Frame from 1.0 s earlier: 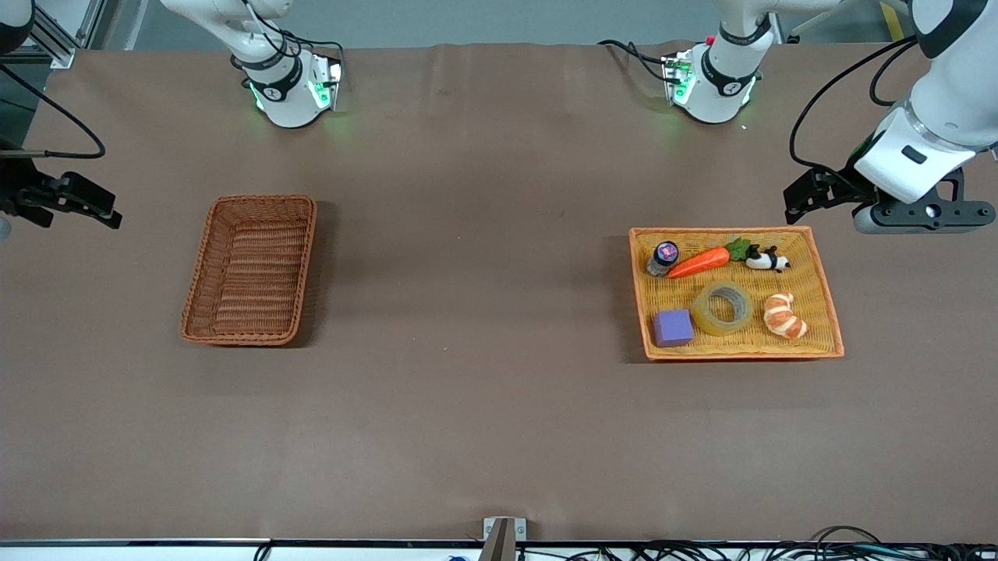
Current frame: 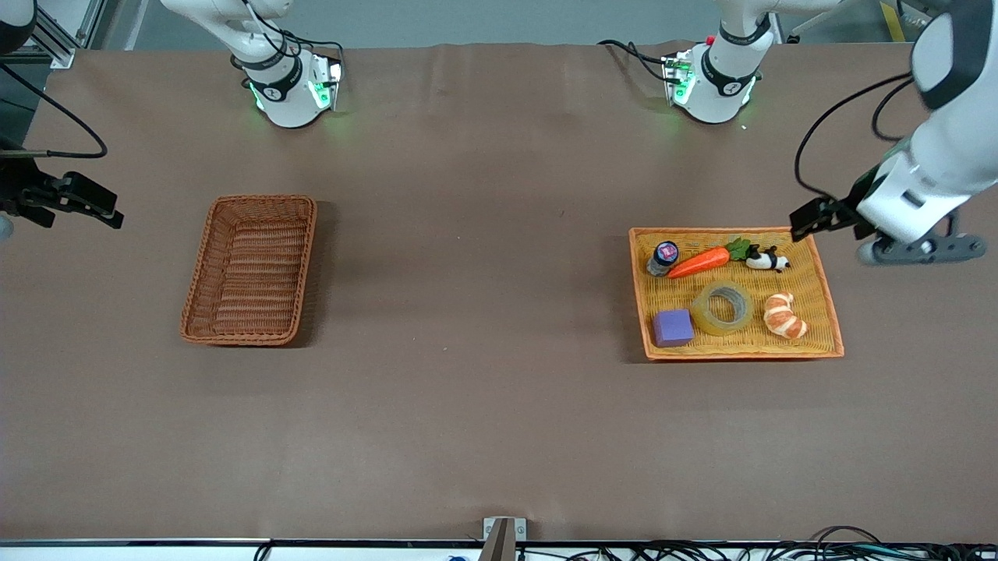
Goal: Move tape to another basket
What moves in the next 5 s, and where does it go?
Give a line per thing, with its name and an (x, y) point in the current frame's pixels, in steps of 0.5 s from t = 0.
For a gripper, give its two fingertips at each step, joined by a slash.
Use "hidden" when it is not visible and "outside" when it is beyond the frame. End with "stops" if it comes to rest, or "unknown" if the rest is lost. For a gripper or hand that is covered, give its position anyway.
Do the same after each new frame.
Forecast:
yellow tape roll: (720, 309) (720, 309) (724, 308) (729, 308) (733, 307) (707, 285) (613, 246) (550, 242) (508, 253) (467, 264) (451, 266)
robot's left gripper: (795, 237)/(853, 235) (748, 285)/(796, 282) (727, 302)/(769, 299) (725, 306)/(753, 304) (748, 307)/(757, 306) (752, 281)/(763, 281) (631, 248)/(642, 249) (532, 213)/(543, 214) (488, 237)/(497, 239) (477, 259)/(486, 261) (464, 266)/(476, 268)
robot's right gripper: (55, 222)/(119, 223) (55, 222)/(119, 223) (55, 222)/(119, 223) (55, 222)/(119, 223) (55, 222)/(119, 223) (52, 221)/(116, 223) (52, 220)/(115, 222) (58, 220)/(121, 221) (63, 225)/(126, 226) (85, 240)/(145, 239) (179, 264)/(234, 256)

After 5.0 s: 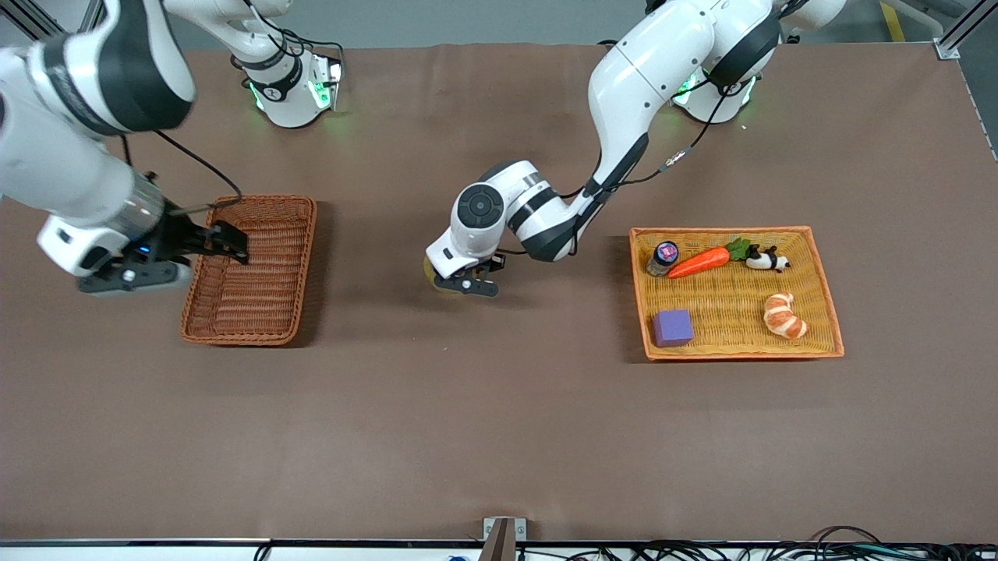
yellow tape roll: (451, 266) (451, 266) (451, 266) (451, 266) (426, 271) (384, 278) (342, 285) (252, 272) (250, 263) (256, 270) (256, 270)
robot's left gripper: (463, 265)/(476, 268) (458, 259)/(500, 265) (550, 270)/(604, 267) (649, 289)/(706, 281) (769, 282)/(829, 272) (845, 235)/(911, 234) (825, 213)/(886, 213) (815, 218)/(878, 219) (816, 229)/(878, 230) stops
robot's right gripper: (188, 266)/(242, 259) (290, 281)/(337, 277) (383, 275)/(424, 271) (409, 267)/(447, 261) (409, 272)/(440, 269) (425, 272)/(434, 272) (350, 288)/(360, 289) (203, 272)/(214, 272) (224, 264)/(234, 264) (228, 269)/(238, 268) (180, 294)/(221, 292)

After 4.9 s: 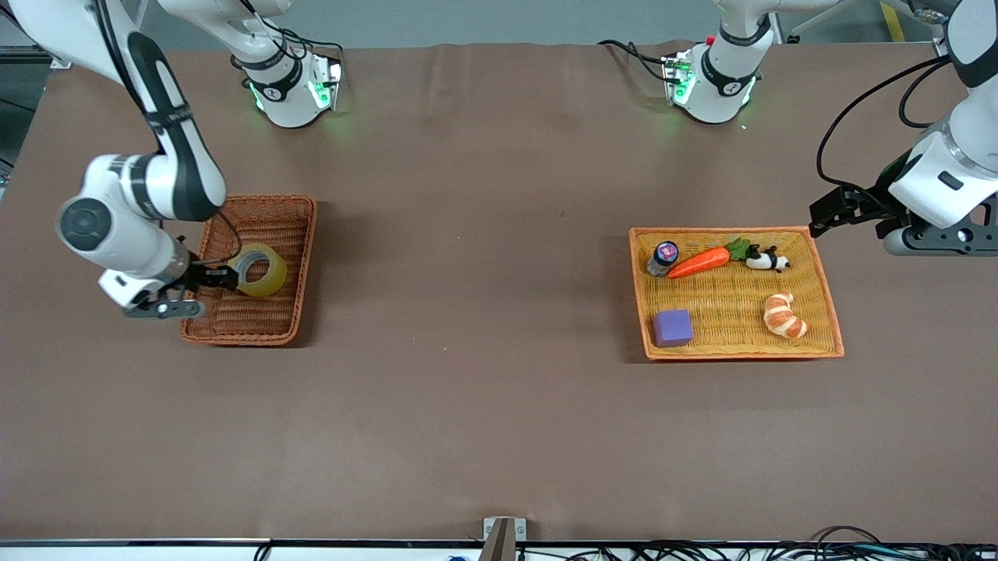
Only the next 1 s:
robot's right gripper: (196, 288)/(230, 286) (120, 274)/(175, 272) (46, 230)/(112, 230)

